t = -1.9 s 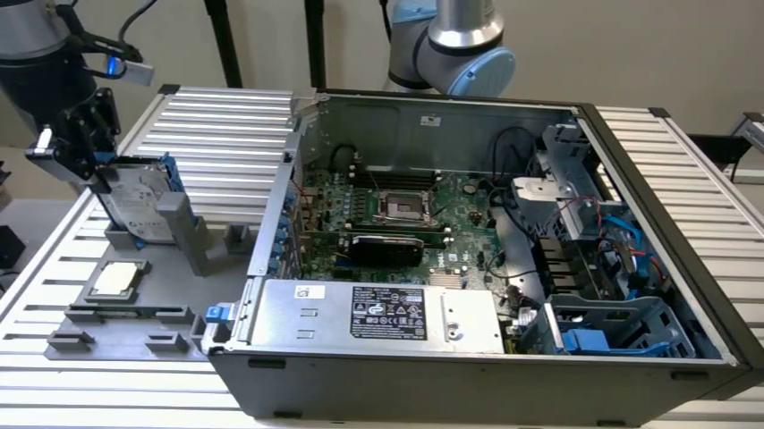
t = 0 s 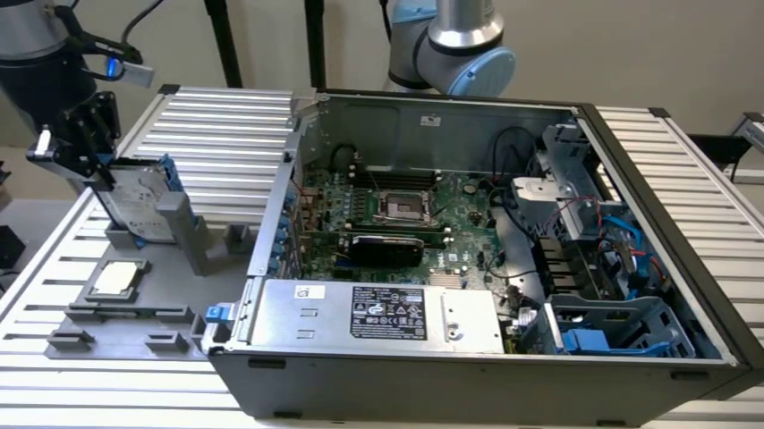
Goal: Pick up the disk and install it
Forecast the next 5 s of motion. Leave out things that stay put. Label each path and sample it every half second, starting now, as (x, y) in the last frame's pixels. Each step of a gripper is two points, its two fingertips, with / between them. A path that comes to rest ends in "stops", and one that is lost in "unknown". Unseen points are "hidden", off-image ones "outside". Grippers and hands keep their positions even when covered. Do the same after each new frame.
hard disk in blue caddy: (146, 203) (144, 199) (142, 195) (141, 192) (138, 185) (134, 175) (129, 162) (128, 147) (129, 131) (141, 116) (153, 100)
gripper: (114, 173)/(106, 185) (114, 173)/(106, 185) (114, 172)/(106, 184) (109, 163)/(100, 175) (103, 150)/(94, 162) (97, 140)/(88, 152) (92, 124)/(82, 136) (91, 107)/(80, 119) (94, 90)/(84, 102) (102, 71)/(91, 82) (115, 52)/(104, 63)

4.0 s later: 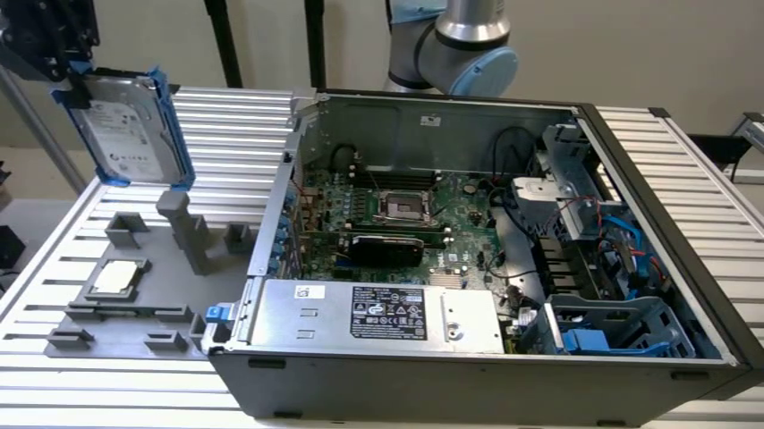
hard disk in blue caddy: (129, 131) (141, 116) (153, 100) (166, 85) (178, 70) (197, 65) (217, 65) (238, 67) (261, 71) (284, 75) (307, 78)
gripper: (94, 90)/(84, 102) (102, 71)/(91, 82) (115, 52)/(104, 63) (129, 31)/(119, 41) (144, 9)/(133, 19) (164, 1)/(154, 11) (187, 4)/(178, 14) (209, 8)/(202, 19) (231, 13)/(224, 23) (258, 18)/(253, 29) (280, 23)/(275, 35)

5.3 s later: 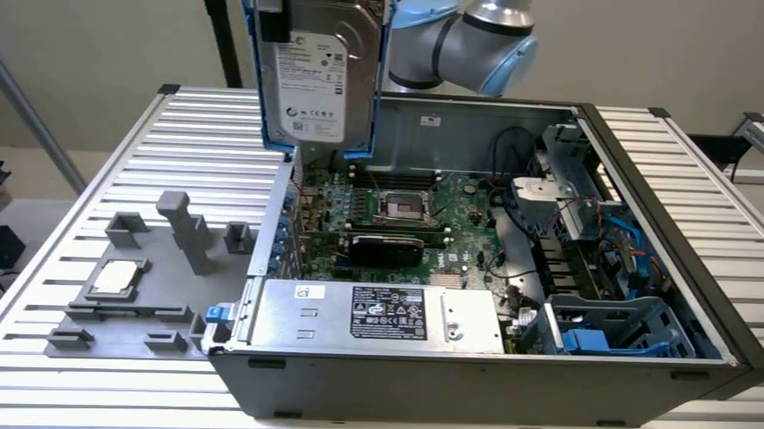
hard disk in blue caddy: (320, 80) (338, 85) (356, 89) (370, 97) (384, 106) (403, 115) (421, 124) (447, 134) (475, 144) (503, 155) (530, 168)
gripper: (292, 26)/(288, 38) (311, 32)/(307, 45) (325, 39)/(323, 52) (338, 46)/(337, 60) (356, 54)/(355, 68) (373, 62)/(373, 78) (389, 73)/(390, 89) (411, 84)/(413, 101) (440, 95)/(444, 112) (471, 103)/(476, 122) (502, 113)/(509, 132)

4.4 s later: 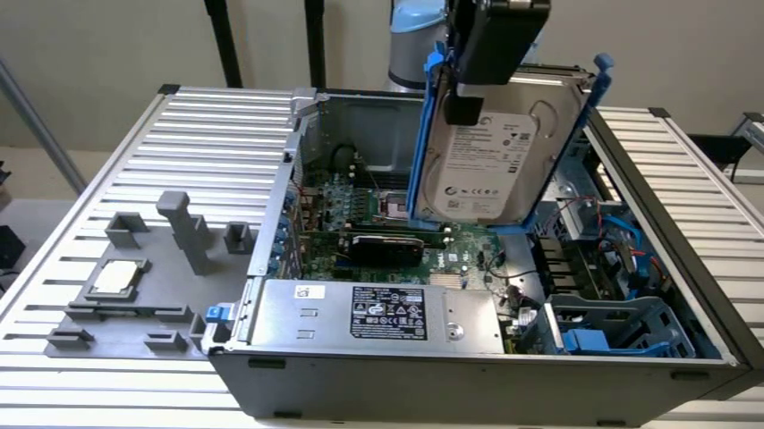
hard disk in blue caddy: (498, 153) (524, 166) (551, 179) (578, 192) (604, 205) (627, 220) (647, 236) (667, 250) (677, 260) (679, 269) (673, 274)
gripper: (465, 101)/(470, 120) (495, 111)/(502, 130) (525, 122)/(533, 142) (551, 135)/(561, 156) (574, 150)/(586, 173) (598, 168)/(611, 192) (625, 183)/(640, 209) (654, 194)/(670, 219) (663, 203)/(680, 229) (658, 212)/(674, 237) (651, 220)/(666, 245)

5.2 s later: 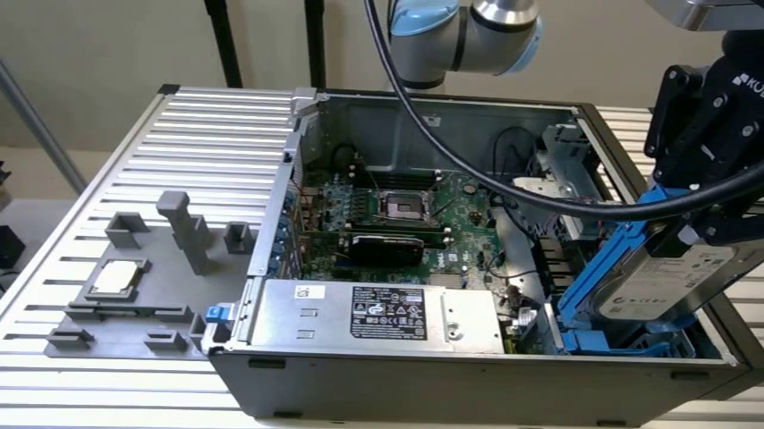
hard disk in blue caddy: (671, 276) (669, 276) (667, 276) (664, 279) (662, 281) (660, 282) (658, 282) (657, 282) stops
gripper: (648, 221)/(663, 246) (646, 220)/(661, 245) (645, 222)/(660, 246) (642, 225)/(657, 249) (641, 226)/(655, 251) (639, 227)/(654, 252) (639, 228)/(653, 252) (637, 228)/(651, 253) stops

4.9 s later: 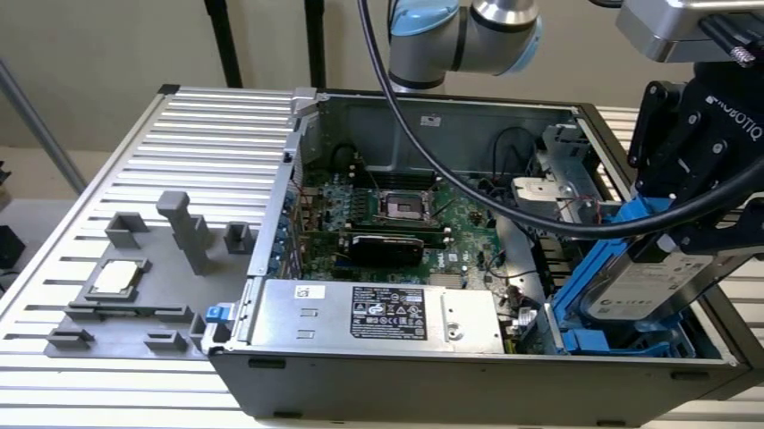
hard disk in blue caddy: (652, 281) (648, 283) (643, 286) (637, 291) (632, 296) (627, 303) (590, 347) stops
gripper: (632, 228)/(646, 252) (631, 227)/(644, 251) (625, 233)/(638, 257) (621, 239)/(633, 263) (617, 243)/(629, 266) (614, 245)/(626, 269) (612, 241)/(629, 273) (624, 240)/(642, 272) stops

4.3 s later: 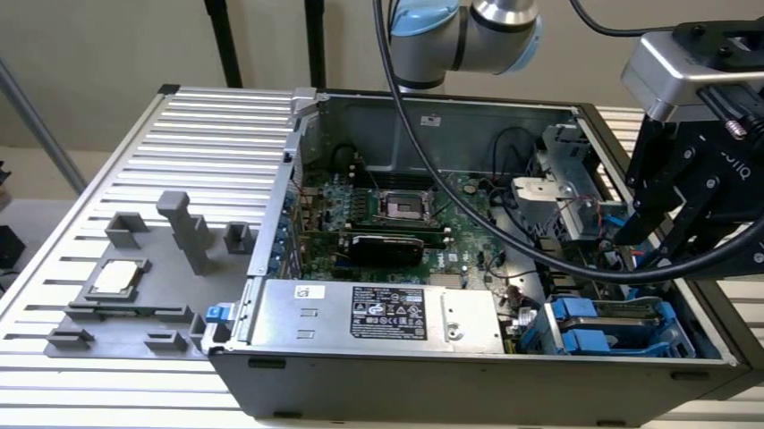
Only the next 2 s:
gripper: (629, 239)/(647, 272) (629, 239)/(647, 272) (629, 239)/(647, 272) (643, 239)/(662, 272) (665, 243)/(685, 275)

